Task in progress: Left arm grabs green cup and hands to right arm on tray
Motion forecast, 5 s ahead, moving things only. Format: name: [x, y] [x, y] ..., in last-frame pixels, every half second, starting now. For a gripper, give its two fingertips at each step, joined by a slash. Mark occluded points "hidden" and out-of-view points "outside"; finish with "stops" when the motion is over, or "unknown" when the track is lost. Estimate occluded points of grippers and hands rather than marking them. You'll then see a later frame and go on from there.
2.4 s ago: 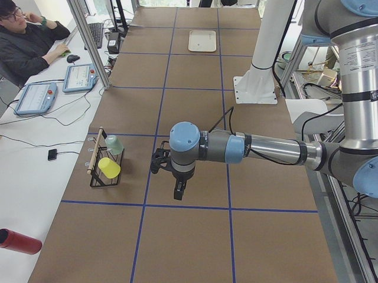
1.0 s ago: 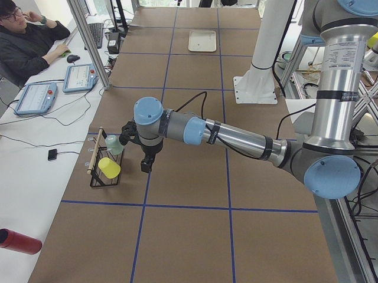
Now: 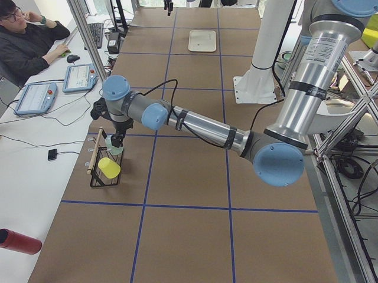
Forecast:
pale green cup: [114, 144] [114, 144] [114, 144] [114, 144] [114, 144] [114, 143] [114, 143] [113, 141] [112, 135] [111, 128] [114, 116]
robot's left gripper: [121, 145]/[130, 128] [112, 139]/[120, 125] [108, 144]/[116, 131] [109, 145]/[117, 132] [110, 146]/[117, 133] [111, 146]/[117, 136] [111, 145]/[116, 136] [108, 143]/[114, 133] [108, 138]/[113, 128] [106, 131]/[110, 119] [108, 120]/[111, 108]

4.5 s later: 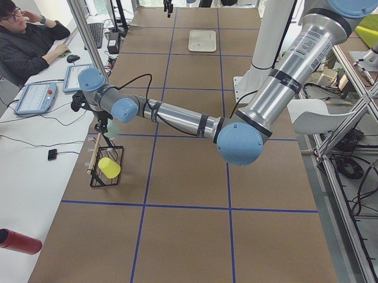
pale green cup: [110, 129] [113, 117] hidden hidden hidden hidden hidden hidden hidden hidden hidden
robot's left gripper: [106, 131]/[111, 120] [108, 120]/[111, 109] [124, 100]/[124, 88] [145, 80]/[142, 69] [165, 62]/[161, 51] [181, 54]/[176, 43] [189, 44]/[184, 33] [196, 37]/[191, 25] [198, 36]/[194, 25] [199, 34]/[195, 22] [201, 33]/[196, 22]
robot's right gripper: [168, 20]/[164, 15] [168, 21]/[165, 16] [165, 20]/[164, 17] [166, 19]/[165, 20] [168, 18]/[169, 22] [173, 15]/[172, 23] [179, 13]/[178, 24] [187, 11]/[186, 25] [192, 8]/[192, 25] [196, 11]/[197, 28] [196, 10]/[197, 28]

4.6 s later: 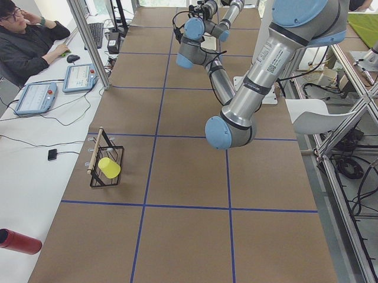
robot's left gripper: [199, 33]/[195, 22] [201, 33]/[197, 22] [203, 33]/[199, 22] [204, 32]/[199, 21] [204, 32]/[199, 21] [204, 32]/[199, 19] [203, 32]/[196, 15] [200, 36]/[194, 20] [189, 50]/[184, 33] [173, 72]/[170, 55] [160, 111]/[160, 93]
robot's right gripper: [196, 11]/[197, 28] [196, 10]/[197, 28] [196, 11]/[197, 28] [196, 13]/[197, 26] [196, 18]/[196, 23] [196, 19]/[196, 21] [196, 20]/[196, 21] [189, 24]/[189, 25] [175, 30]/[175, 31] [165, 29]/[166, 29] [161, 19]/[161, 19]

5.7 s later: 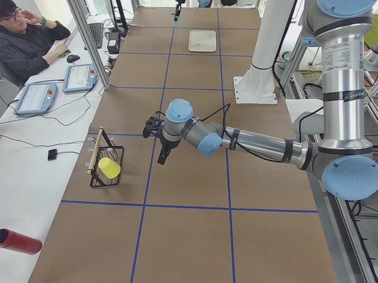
pale green cup: [176, 20] [189, 25] [193, 27] [197, 29] [199, 32] [198, 36] stops
robot's left gripper: [161, 163]/[169, 146] [166, 186]/[176, 168] [170, 194]/[179, 175] [181, 206]/[187, 186] [190, 206]/[193, 185] stops
robot's right gripper: [175, 24]/[175, 23] [188, 30]/[188, 30] [195, 30]/[195, 30] [198, 33]/[198, 33] [199, 35]/[199, 35] [198, 39]/[197, 38] [198, 41]/[196, 37] [197, 35]/[195, 30] [191, 24]/[189, 19] [190, 12]/[188, 6] [196, 3]/outside

